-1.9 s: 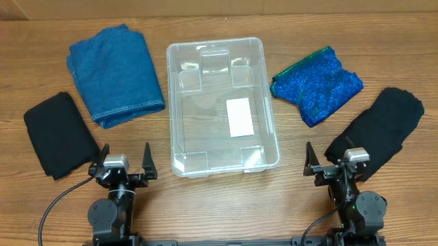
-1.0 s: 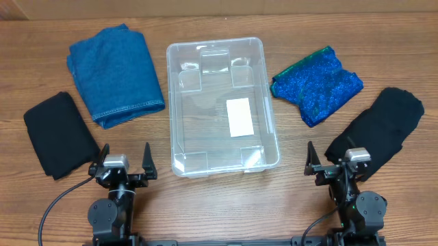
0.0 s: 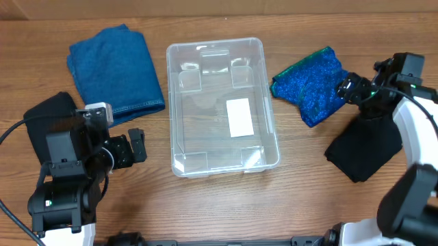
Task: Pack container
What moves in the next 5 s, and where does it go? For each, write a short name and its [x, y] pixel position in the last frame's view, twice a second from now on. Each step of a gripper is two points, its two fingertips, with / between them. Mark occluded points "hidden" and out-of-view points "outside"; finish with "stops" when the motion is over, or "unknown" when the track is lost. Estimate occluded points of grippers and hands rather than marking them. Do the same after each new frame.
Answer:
blue-green sequin cloth: [317, 85] [314, 85] [272, 48] [214, 87] [223, 99] stops
folded black cloth: [362, 146] [362, 146] [362, 146] [362, 146] [362, 146] [362, 146] [338, 142] [241, 139] [227, 138] stops
rounded black cloth: [385, 119] [385, 119] [385, 119] [385, 119] [385, 119] [385, 119] [385, 119] [385, 119] [385, 119] [385, 119] [380, 108]
robot's right gripper: [335, 89]/[361, 105] [327, 102]/[329, 103] [286, 54]/[286, 54] [217, 90]/[219, 87] [309, 42]/[353, 45] [385, 145]/[396, 176] [362, 143]/[363, 144] [242, 120]/[242, 120] [234, 105]/[254, 74] [411, 100]/[430, 129] [385, 115]/[393, 127]

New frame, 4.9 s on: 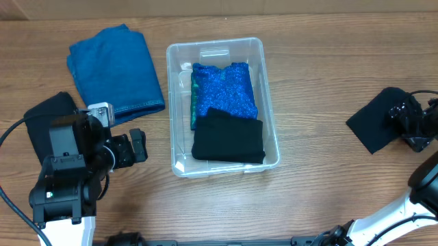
rounded black cloth: [385, 119] [357, 64] [295, 99] [232, 135] [220, 142] stops
folded black cloth: [61, 135] [61, 135] [61, 135] [61, 135] [63, 133] [66, 132] [108, 114] [194, 80] [209, 85] [224, 90] [230, 92]
robot's left gripper: [105, 142]/[143, 134] [105, 143]/[143, 135] [105, 143]/[143, 135] [104, 144]/[142, 136] [21, 175]/[36, 140] [40, 160]/[56, 137] [56, 121]/[57, 120] [211, 78]/[212, 78] [225, 76]/[226, 76] [221, 89]/[246, 83] [134, 83]/[166, 68]
robot's right gripper: [386, 113]/[403, 137] [360, 59]/[360, 59] [227, 142]/[227, 142] [268, 80]/[308, 64] [286, 82]/[326, 75] [278, 85]/[316, 79] [279, 85]/[316, 79] [292, 82]/[333, 77] [292, 82]/[334, 77] [305, 77]/[347, 77] [352, 71]/[390, 84]

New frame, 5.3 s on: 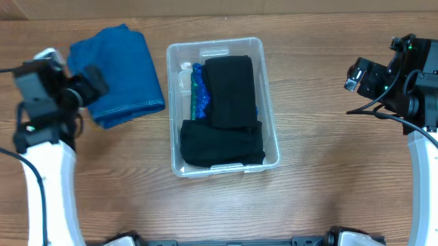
folded blue jeans: [116, 76] [117, 76] [144, 72] [171, 68] [192, 72] [204, 90] [216, 107] [217, 107] stops
robot's left gripper: [67, 90]/[99, 70] [70, 91]/[85, 70] [102, 83]/[108, 77] [90, 48]/[92, 47] [221, 70]/[223, 70] [198, 94]/[227, 94] [166, 65]/[185, 66] [197, 103]/[199, 103] [154, 48]/[197, 50] [91, 83]/[133, 71] [79, 181]/[123, 170]
robot's right gripper: [350, 71]/[387, 84] [348, 70]/[384, 83] [344, 73]/[379, 86] [341, 74]/[375, 87] [341, 74]/[375, 87] [341, 75]/[375, 87] [341, 74]/[375, 87] [341, 75]/[375, 87] [334, 72]/[369, 82] [290, 87]/[325, 82] [325, 147]/[368, 140]

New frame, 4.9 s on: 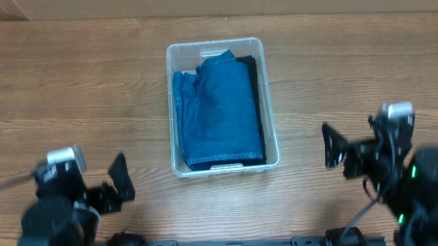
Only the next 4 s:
robot's left gripper: [74, 161]/[121, 150] [80, 198]/[124, 187] [80, 198]/[124, 187] [81, 198]/[125, 187] [81, 196]/[125, 185] [94, 150]/[130, 140] [102, 152]/[135, 142] stops
robot's right gripper: [325, 125]/[369, 117] [320, 169]/[360, 164] [313, 155]/[352, 147] [302, 143]/[337, 136] stops

